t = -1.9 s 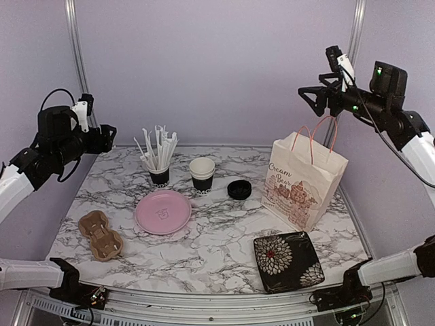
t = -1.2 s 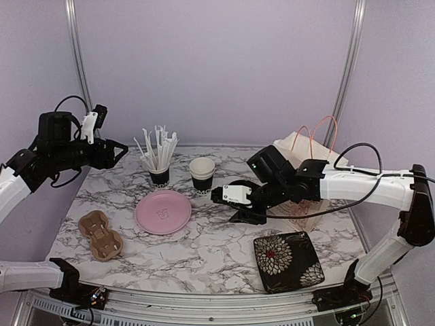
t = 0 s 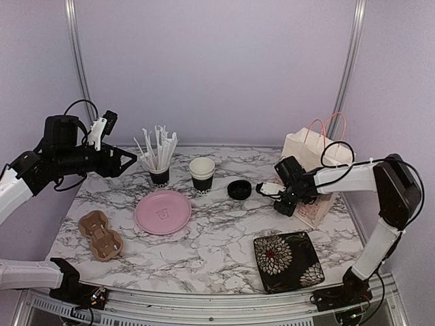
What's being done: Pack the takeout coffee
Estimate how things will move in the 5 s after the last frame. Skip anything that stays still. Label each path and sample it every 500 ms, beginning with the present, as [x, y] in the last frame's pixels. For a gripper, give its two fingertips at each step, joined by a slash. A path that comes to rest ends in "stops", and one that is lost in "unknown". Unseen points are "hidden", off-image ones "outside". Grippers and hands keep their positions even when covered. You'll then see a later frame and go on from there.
black paper cup: [202, 174] [202, 174] [202, 174] [202, 174] [202, 173] [200, 169] [198, 165] [198, 169] stops
stack of black paper cups: [203, 179] [203, 179] [203, 179] [203, 179] [202, 178] [200, 173] [198, 170] [198, 174] [197, 178] stops
robot's left gripper: [122, 153]/[136, 158] [123, 157]/[137, 162] [121, 161]/[136, 166] [120, 162]/[135, 167] [120, 163]/[134, 168] [120, 165]/[135, 170] [128, 168]/[142, 171] [144, 185]/[156, 178] [171, 182]/[180, 175] [186, 177]/[192, 172] [182, 174]/[188, 168]
robot's right gripper: [278, 207]/[281, 202] [228, 158]/[230, 152] [204, 180]/[207, 169] [198, 176]/[201, 168] [200, 178]/[201, 174] [200, 173]/[200, 173] [196, 163]/[196, 163] [195, 166]/[195, 166] stops

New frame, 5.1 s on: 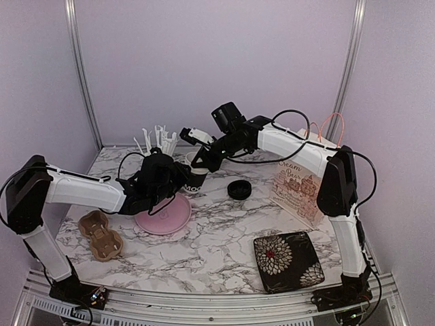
black paper cup: [196, 169] [198, 168] [205, 162] [206, 157] [206, 155] [200, 174] [196, 172] [199, 167] [202, 173] [204, 173] [205, 170]
stack of black paper cups: [194, 178] [196, 177] [203, 170] [204, 164] [206, 160] [200, 187] [195, 205] [203, 196] [204, 196] [207, 191] [208, 184]
robot's left gripper: [182, 174]/[189, 168] [184, 174]/[191, 168] [190, 169]/[197, 163] [190, 167]/[197, 161] [192, 165]/[198, 160] [185, 166]/[191, 160] [172, 170]/[180, 165] [154, 156]/[165, 149] [141, 163]/[152, 156] [138, 166]/[150, 159] [136, 170]/[147, 164]
robot's right gripper: [193, 166]/[193, 166] [194, 167]/[194, 166] [200, 162]/[200, 162] [201, 161]/[201, 161] [203, 161]/[203, 161] [204, 172]/[204, 172] [195, 164]/[195, 164] [196, 164]/[196, 164] [199, 171]/[199, 171] [202, 175]/[202, 175] [201, 169]/[201, 169]

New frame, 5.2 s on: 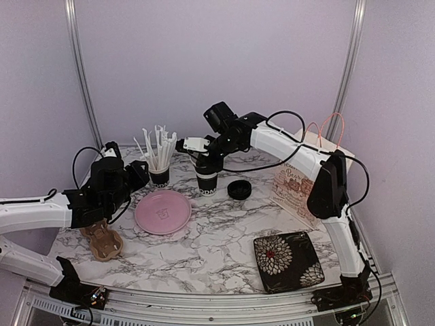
black paper cup: [205, 167] [208, 151] [206, 195] [205, 231] stops
black plastic lid: [239, 189] [239, 189] hidden hidden hidden [239, 189] [239, 189] [239, 189] [240, 189] [242, 188] [230, 165]
robot's left gripper: [135, 171]/[146, 164] [135, 173]/[147, 166] [132, 143]/[153, 144] [124, 151]/[143, 151] [123, 150]/[142, 150] [124, 149]/[142, 149] [123, 148]/[141, 148] [123, 148]/[141, 148] [123, 148]/[141, 148] [123, 148]/[141, 148] [136, 152]/[153, 155]
robot's right gripper: [200, 165]/[200, 165] [203, 150]/[203, 149] [215, 207]/[215, 206] [202, 235]/[202, 235] [205, 238]/[202, 227] [234, 181]/[237, 170] [236, 193]/[239, 182] [237, 195]/[239, 186] [239, 199]/[240, 194] [240, 198]/[240, 196] [231, 174]/[231, 173]

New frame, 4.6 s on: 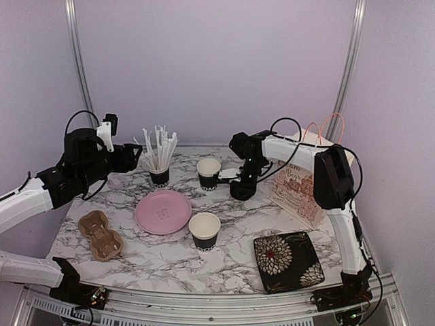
black plastic lid: [243, 188] [228, 162] [214, 155] [207, 157] [206, 157] [206, 157] [206, 153] [202, 185] [200, 210] [202, 218] [204, 220]
robot's left gripper: [123, 148]/[141, 148] [140, 154]/[158, 157] [173, 153]/[188, 173] [191, 159]/[211, 183] [197, 157]/[217, 177] [198, 157]/[216, 174] [193, 153]/[212, 163] [187, 191]/[206, 202] [187, 205]/[204, 217] [190, 212]/[206, 224] [191, 214]/[206, 226]
robot's right gripper: [240, 198]/[240, 196] [229, 171]/[229, 170] [224, 163]/[222, 162] [217, 169]/[215, 168] [216, 169]/[215, 168] [222, 170]/[214, 165] [245, 180]/[244, 168] [233, 208]/[234, 197] [228, 220]/[229, 211] [224, 228]/[225, 220] [224, 229]/[224, 221]

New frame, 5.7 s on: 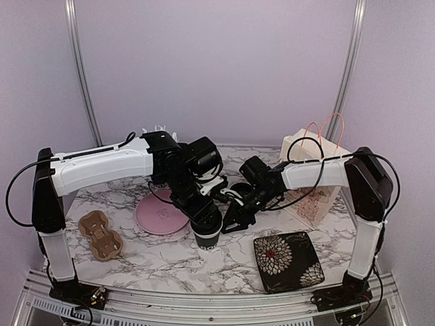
robot's left gripper: [195, 214]/[210, 227] [195, 215]/[210, 227] [195, 216]/[210, 228] [197, 216]/[212, 229] [199, 216]/[214, 228] [200, 216]/[216, 227] [202, 216]/[217, 227] [202, 216]/[217, 227] [201, 219]/[217, 230] [199, 223]/[215, 233] [201, 223]/[218, 234]
robot's right gripper: [222, 232]/[222, 226] [222, 232]/[222, 226] [221, 234]/[221, 228] [221, 234]/[221, 228] [228, 217]/[228, 215] [225, 214]/[224, 215] [227, 215]/[228, 216] [224, 219]/[225, 220] [224, 220]/[224, 221] [221, 222]/[222, 223] [224, 229]/[225, 231]

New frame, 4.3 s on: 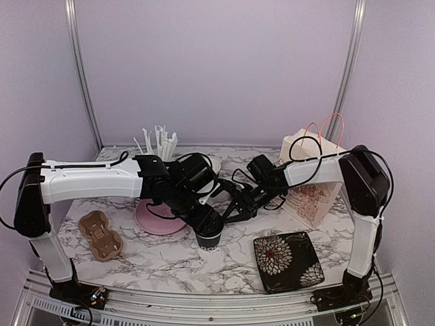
black paper cup: [209, 232] [210, 234] [210, 234] [210, 234] [209, 234] [209, 233] [207, 233] [204, 236] [202, 235] [202, 237] [202, 241]
black plastic lid: [209, 225] [210, 226] [211, 226] [210, 226] [209, 226] [209, 225] [207, 225] [204, 228] [202, 228] [202, 230] [203, 234]
robot's right gripper: [222, 222]/[222, 223] [224, 225]/[225, 227] [224, 229]/[225, 231] [223, 232]/[224, 233] [223, 231]/[223, 233] [221, 231]/[223, 234] [219, 231]/[222, 233] [218, 231]/[222, 231] [222, 225]/[224, 226] [217, 222]/[219, 223] [216, 227]/[217, 228]

